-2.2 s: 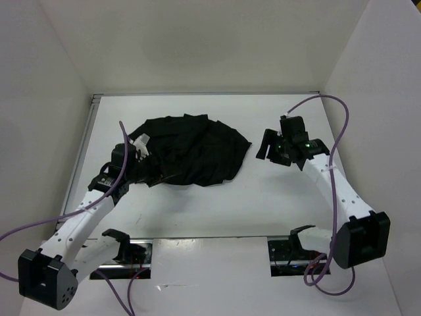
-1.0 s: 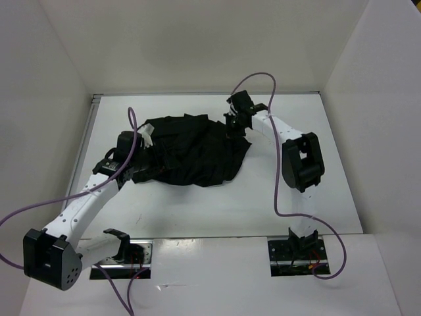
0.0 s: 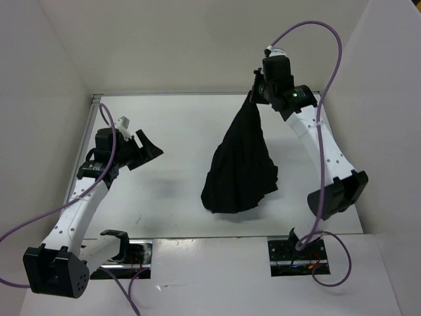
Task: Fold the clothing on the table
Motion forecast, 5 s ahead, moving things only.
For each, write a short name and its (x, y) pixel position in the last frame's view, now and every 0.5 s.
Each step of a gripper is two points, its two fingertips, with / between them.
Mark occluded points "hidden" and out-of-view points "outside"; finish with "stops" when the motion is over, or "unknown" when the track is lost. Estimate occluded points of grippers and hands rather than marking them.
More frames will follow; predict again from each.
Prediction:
black pleated skirt: (241, 167) (239, 166) (228, 167) (213, 170) (216, 176) (216, 176) (216, 176) (216, 157) (216, 132) (219, 112) (218, 124)
robot's left gripper: (148, 158)/(161, 151) (160, 162)/(172, 156) (142, 152)/(156, 145) (144, 157)/(157, 150) (163, 141)/(173, 138) (180, 134)/(186, 134) (186, 141)/(189, 141) (195, 135)/(195, 135) (174, 97)/(174, 97) (168, 69)/(168, 69) (158, 104)/(158, 104)
robot's right gripper: (253, 94)/(253, 94) (270, 117)/(270, 117) (209, 112)/(209, 112) (258, 123)/(258, 123) (266, 143)/(266, 143) (266, 143)/(266, 143) (265, 144)/(265, 144) (268, 140)/(268, 140) (277, 102)/(277, 102) (280, 74)/(280, 74) (287, 94)/(287, 94)

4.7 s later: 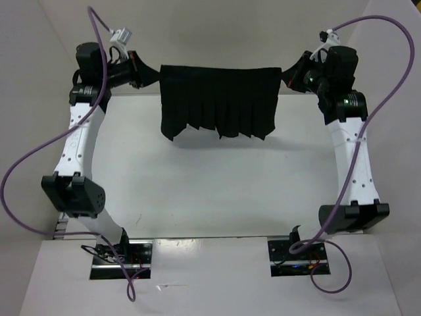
black pleated skirt: (220, 101) (217, 139) (213, 150) (211, 158) (209, 165) (208, 169) stops
robot's left gripper: (163, 74)/(163, 74) (151, 99)/(151, 99) (169, 112)/(169, 112) (169, 109)/(169, 109) (168, 149)/(168, 149) (159, 173)/(168, 168) (170, 144)/(170, 144) (176, 168)/(176, 168) (174, 178)/(174, 178) (175, 179)/(175, 179) (189, 147)/(192, 146)
robot's right gripper: (283, 74)/(283, 74) (293, 96)/(293, 96) (261, 112)/(261, 112) (261, 105)/(261, 105) (259, 144)/(259, 144) (259, 176)/(265, 178) (251, 151)/(255, 153) (251, 149)/(265, 154) (252, 164)/(265, 169) (250, 175)/(250, 175) (252, 173)/(252, 173)

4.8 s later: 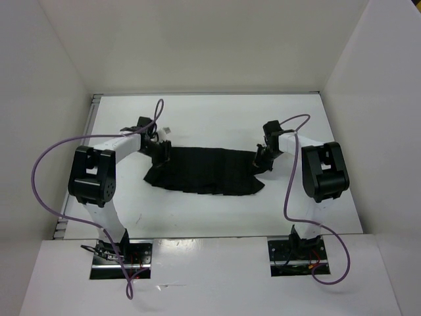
black pleated skirt: (206, 171) (209, 169) (213, 168) (215, 167) (213, 167) (211, 167) (209, 169) (207, 171) stops
robot's left gripper: (176, 170)/(180, 168) (207, 154)/(208, 154) (212, 150)/(213, 150) (226, 156)/(226, 156) (208, 143)/(215, 141) (169, 161)/(169, 161) (179, 166)/(180, 165) (177, 167)/(179, 166) (179, 131)/(181, 131) (189, 178)/(190, 178) (188, 182)/(190, 181)
robot's right gripper: (251, 174)/(251, 174) (253, 165)/(253, 165) (252, 159)/(252, 159) (245, 142)/(245, 142) (241, 141)/(241, 141) (226, 142)/(226, 142) (200, 156)/(200, 156) (178, 161)/(187, 163) (213, 127)/(215, 128) (219, 175)/(220, 176) (221, 183)/(222, 184)

